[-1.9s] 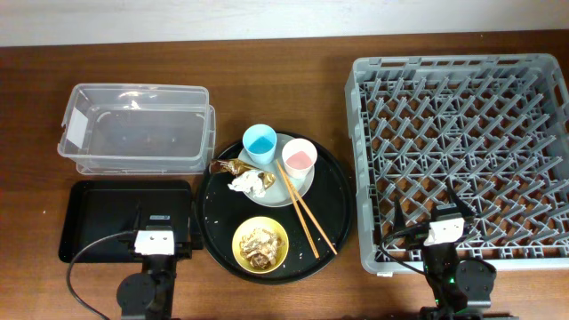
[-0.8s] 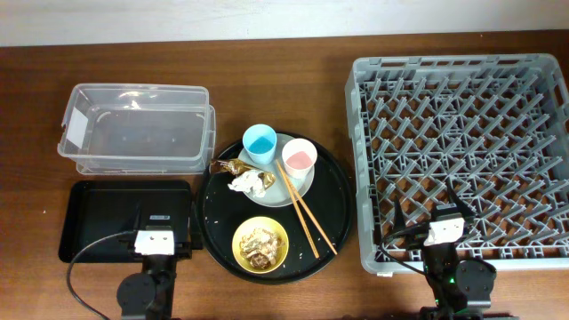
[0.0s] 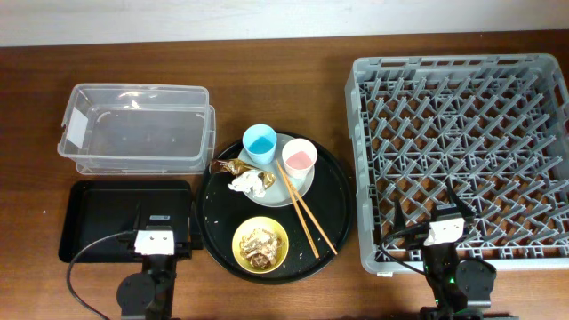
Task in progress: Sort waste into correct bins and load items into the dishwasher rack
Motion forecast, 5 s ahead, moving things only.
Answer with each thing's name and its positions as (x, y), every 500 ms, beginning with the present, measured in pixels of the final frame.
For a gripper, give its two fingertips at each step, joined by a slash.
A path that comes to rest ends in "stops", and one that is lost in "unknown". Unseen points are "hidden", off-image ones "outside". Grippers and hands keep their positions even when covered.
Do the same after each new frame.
crumpled white napkin: (247, 183) (247, 183) (247, 183) (247, 183) (247, 183) (252, 183) hidden (130, 118) (130, 126) (130, 133) (130, 136)
robot's left gripper: (142, 203)/(192, 204) (157, 198)/(206, 207) (162, 185)/(213, 204) (229, 189)/(251, 192) (230, 184)/(256, 185) (247, 189)/(247, 189) (167, 142)/(168, 141) (135, 133)/(176, 121) (203, 171)/(232, 183) (223, 164)/(243, 184) (227, 181)/(227, 181)

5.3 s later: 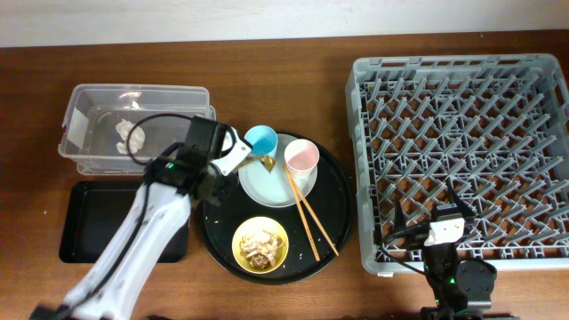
gold foil wrapper: (243, 166) (155, 96) (159, 111) (163, 125) stops
yellow bowl: (260, 244) (260, 244) (260, 244) (260, 244) (260, 245) (255, 244) (240, 236) (232, 229) (230, 229) (187, 211) (146, 195)
rice and food scraps: (260, 248) (260, 248) (260, 248) (260, 248) (260, 248) (259, 249) hidden (232, 233) (230, 232) (187, 215) (146, 209)
robot's left gripper: (217, 176)/(217, 176) (142, 123)/(144, 123) (159, 131)/(204, 134) (249, 206)/(293, 216) (286, 240)/(300, 244) (285, 244)/(289, 245) (267, 236)/(271, 236) (255, 226)/(260, 226) (257, 232)/(257, 232) (231, 206)/(231, 206) (140, 170)/(140, 170)

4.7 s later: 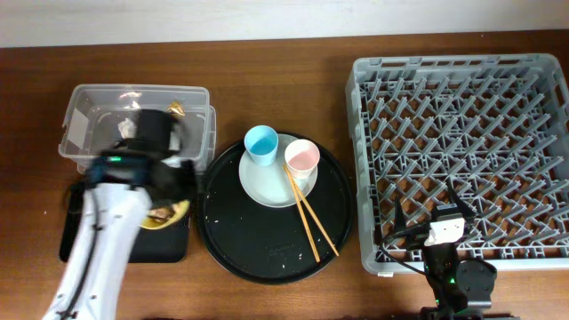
yellow bowl: (159, 199) (137, 193) (116, 189) (110, 191) (114, 192) (115, 189) (118, 187) (148, 194) (194, 204) (239, 217) (262, 236)
rice and food scraps: (159, 204) (137, 212) (119, 221) (119, 227) (122, 229) stops
robot's left gripper: (183, 189)/(183, 189) (128, 180)/(128, 180) (110, 187)/(110, 187) (108, 189)/(108, 189) (107, 188)/(107, 188) (111, 188)/(111, 188) (113, 186)/(113, 186) (142, 188)/(142, 188) (230, 194)/(230, 194) (261, 213)/(261, 213) (266, 231)/(281, 232)

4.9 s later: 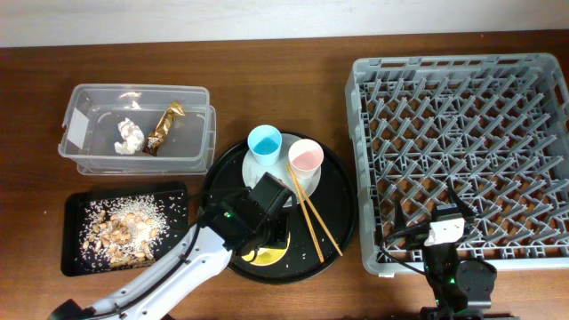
rice and food scraps: (123, 232) (123, 232) (124, 231) (126, 228) (128, 221) (125, 221) stops
robot's left gripper: (269, 231)/(283, 231) (145, 236)/(145, 236) (111, 286)/(111, 286) (112, 280)/(112, 280) (119, 265)/(119, 265) (142, 221)/(147, 215) (184, 217)/(221, 198) (199, 219)/(238, 205) stops
robot's right gripper: (398, 197)/(446, 189) (398, 197)/(446, 189) (398, 197)/(446, 189) (398, 197)/(446, 189) (398, 197)/(446, 189) (398, 197)/(446, 189) (398, 197)/(446, 189) (398, 197)/(446, 189) (400, 195)/(448, 187) (395, 184)/(444, 159) (344, 181)/(362, 174)

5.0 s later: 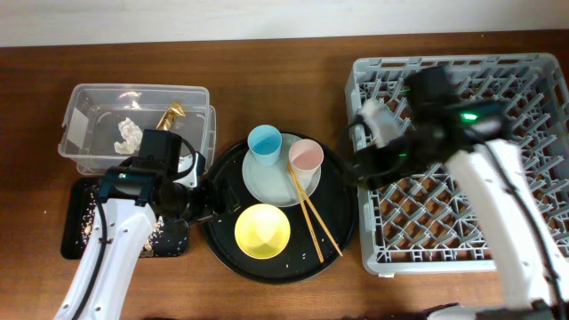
wooden chopstick: (315, 212) (315, 212) (315, 211) (315, 210) (316, 210) (316, 210) (314, 206) (311, 199) hidden hidden hidden
robot's right gripper: (344, 181)/(362, 174) (318, 218)/(329, 212) (322, 222)/(332, 216) (321, 228)/(328, 223) (322, 227)/(325, 225) (315, 223)/(324, 218) (321, 224)/(322, 224) (310, 194)/(311, 194) (389, 147)/(390, 147) (376, 160)/(381, 159) (361, 159)/(383, 160)

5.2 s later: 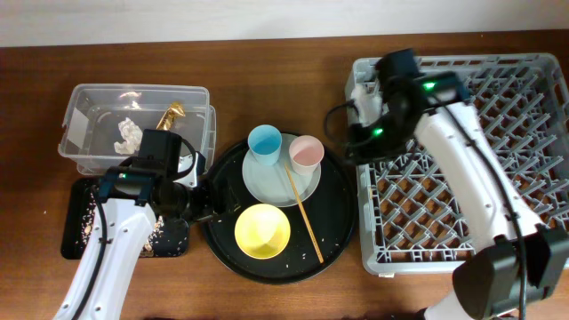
wooden chopstick: (303, 213) (303, 213) (303, 213) (306, 212) (307, 185) (389, 135) (374, 162) stops
robot's left gripper: (199, 219)/(238, 204) (199, 219)/(238, 204) (199, 219)/(238, 204) (199, 218)/(238, 204) (199, 219)/(238, 204) (199, 219)/(238, 204) (199, 219)/(238, 204) (201, 219)/(240, 204) (221, 164)/(237, 157) (240, 148)/(253, 141) (253, 151)/(253, 151)
robot's right gripper: (343, 160)/(356, 159) (304, 223)/(315, 217) (301, 220)/(311, 214) (305, 220)/(309, 218) (304, 194)/(304, 194) (387, 144)/(388, 144) (375, 153)/(385, 152) (364, 136)/(407, 135) stops

